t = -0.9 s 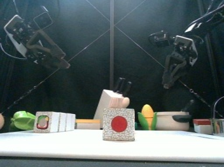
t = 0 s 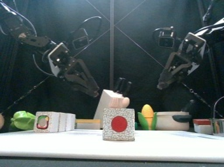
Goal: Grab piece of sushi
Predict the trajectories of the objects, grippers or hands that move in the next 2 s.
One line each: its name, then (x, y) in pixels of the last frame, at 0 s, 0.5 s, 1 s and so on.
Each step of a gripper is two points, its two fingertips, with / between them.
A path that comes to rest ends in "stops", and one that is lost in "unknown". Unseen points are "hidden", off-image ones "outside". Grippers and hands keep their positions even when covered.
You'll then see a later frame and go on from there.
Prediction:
robot's left gripper: (93, 84)/(91, 78) (103, 95)/(103, 91) (110, 102)/(110, 100) (111, 106)/(112, 104) (111, 104)/(112, 103)
robot's right gripper: (163, 72)/(161, 82) (155, 82)/(154, 88) (156, 85)/(156, 91) (159, 88)/(158, 94) (161, 91)/(160, 96)

